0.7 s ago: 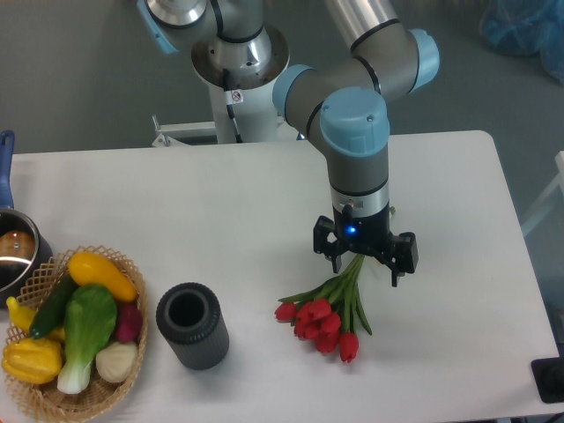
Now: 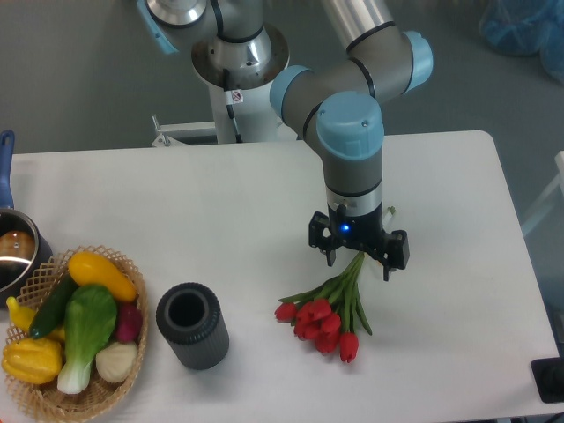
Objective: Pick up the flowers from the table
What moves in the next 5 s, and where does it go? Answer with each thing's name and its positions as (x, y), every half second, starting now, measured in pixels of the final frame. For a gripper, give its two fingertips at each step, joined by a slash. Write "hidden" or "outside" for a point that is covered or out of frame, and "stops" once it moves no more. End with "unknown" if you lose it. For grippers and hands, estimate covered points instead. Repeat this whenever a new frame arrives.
dark gray cylindrical vase: (192, 326) (192, 326) (192, 326) (192, 326) (192, 326) (192, 326) (192, 326) (192, 326) (192, 324) (192, 319) (191, 314)
gripper: (383, 275)/(332, 261) (372, 263)/(326, 249) (372, 259)/(327, 242) (380, 260)/(336, 244) (373, 261)/(331, 245) (373, 265)/(331, 249) (370, 268)/(330, 252) (358, 265)/(346, 260) (359, 264)/(350, 261) (373, 263)/(363, 259) (379, 264)/(367, 260)

